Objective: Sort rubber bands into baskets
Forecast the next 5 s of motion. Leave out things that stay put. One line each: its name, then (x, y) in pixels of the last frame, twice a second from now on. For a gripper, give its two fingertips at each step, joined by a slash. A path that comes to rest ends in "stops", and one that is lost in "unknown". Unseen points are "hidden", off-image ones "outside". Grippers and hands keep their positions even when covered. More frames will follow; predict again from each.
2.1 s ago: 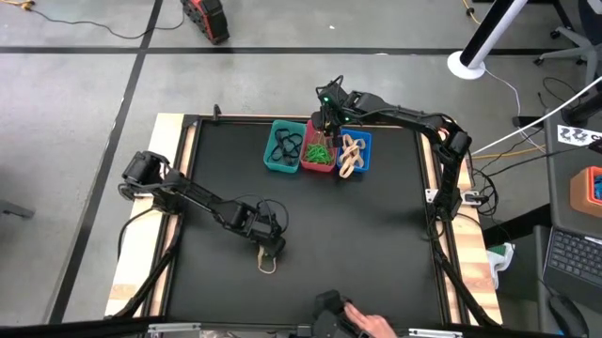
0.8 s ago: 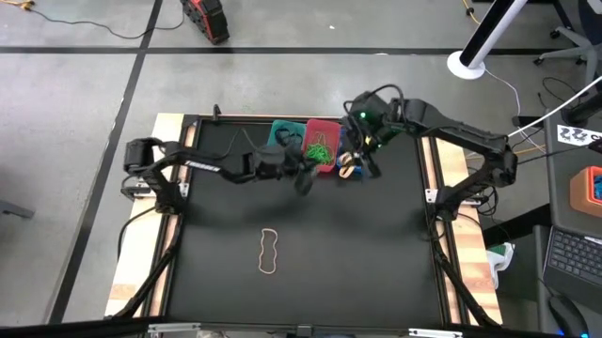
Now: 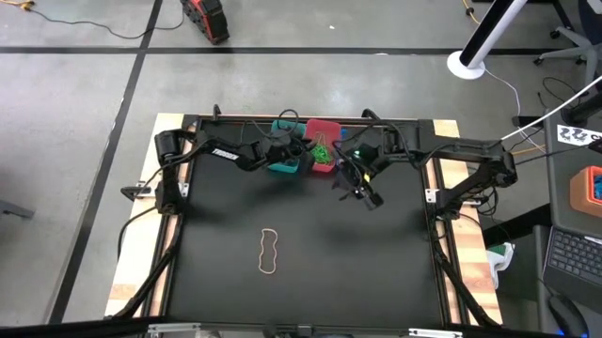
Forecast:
tan rubber band: (268, 251) (268, 251) (268, 251) (268, 251) (268, 251) (272, 249) (291, 237) (311, 218) (319, 209) (320, 206) (324, 196)
left gripper: (313, 139)/(316, 146) (315, 150)/(316, 162) (301, 187)/(298, 197) (282, 223)/(272, 232) (277, 234)/(267, 241) (280, 233)/(277, 236) (304, 220)/(302, 223) (319, 203)/(318, 206) (325, 197)/(324, 199) (325, 194)/(324, 197) (323, 192)/(322, 197)
right gripper: (332, 188)/(340, 200) (327, 194)/(335, 206) (334, 185)/(342, 197) (336, 190)/(344, 201) (338, 192)/(345, 204) (337, 192)/(345, 204) (335, 193)/(342, 204) (328, 200)/(334, 209) (325, 199)/(332, 209) (325, 197)/(331, 206) (326, 189)/(331, 196)

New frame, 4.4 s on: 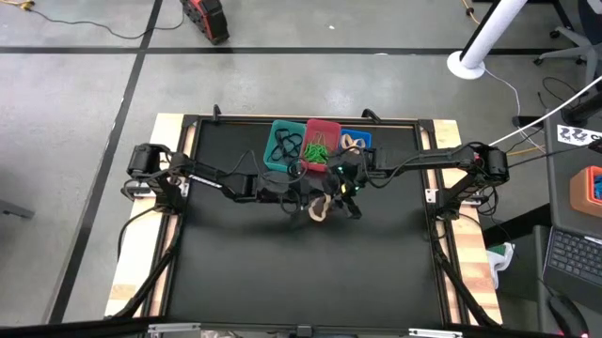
tan rubber band: (320, 207) (323, 198) (327, 188) (331, 174) (341, 147) (352, 140) stops
left gripper: (325, 194)/(325, 197) (323, 192)/(322, 197) (321, 190)/(320, 197) (316, 187)/(315, 195) (303, 181)/(303, 190) (298, 176)/(298, 185) (271, 165)/(270, 175) (217, 151)/(216, 161) (204, 165)/(204, 174) stops
right gripper: (325, 198)/(331, 207) (326, 191)/(331, 198) (327, 183)/(330, 188) (332, 170)/(334, 173) (348, 137)/(350, 140) (355, 132)/(358, 134) (356, 131)/(358, 133) (353, 128)/(360, 137) (358, 125)/(367, 136) (355, 126)/(363, 137) (352, 128)/(359, 137)

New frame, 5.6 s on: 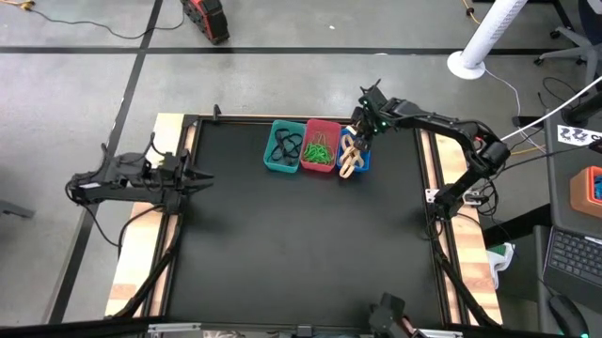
left gripper: (214, 176)/(214, 184) (230, 182)/(229, 190) (234, 184)/(233, 192) stops
right gripper: (350, 128)/(357, 135) (350, 133)/(355, 138) (350, 136)/(354, 140) (350, 139)/(354, 142) (350, 141)/(354, 144) (350, 138)/(354, 141) (351, 134)/(355, 137) (350, 137)/(354, 140) (347, 134)/(357, 143) (344, 137)/(354, 145) (339, 140)/(349, 149)

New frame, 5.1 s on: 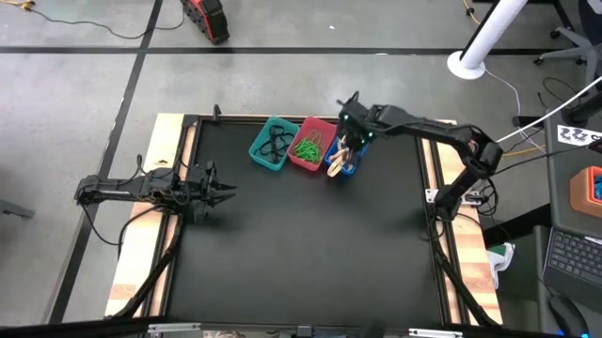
right gripper: (338, 141)/(348, 150) (337, 151)/(346, 159) (339, 153)/(344, 158) (336, 161)/(341, 165) (331, 173)/(337, 177) (329, 177)/(338, 181) (329, 174)/(339, 179) (330, 173)/(339, 177) (330, 172)/(337, 176) (331, 172)/(335, 175) (334, 164)/(338, 167)

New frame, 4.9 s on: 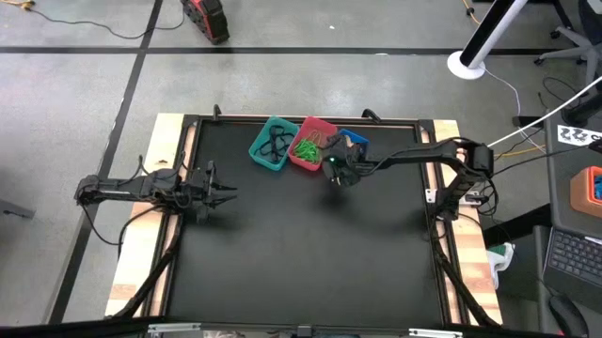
right gripper: (333, 166)/(337, 169) (340, 156)/(343, 158) (340, 157)/(344, 159) (339, 156)/(345, 161) (340, 148)/(347, 159) (359, 150)/(363, 166) (370, 160)/(370, 175) (368, 167)/(366, 181) (374, 170)/(370, 183) (379, 171)/(376, 185) (380, 174)/(378, 188)

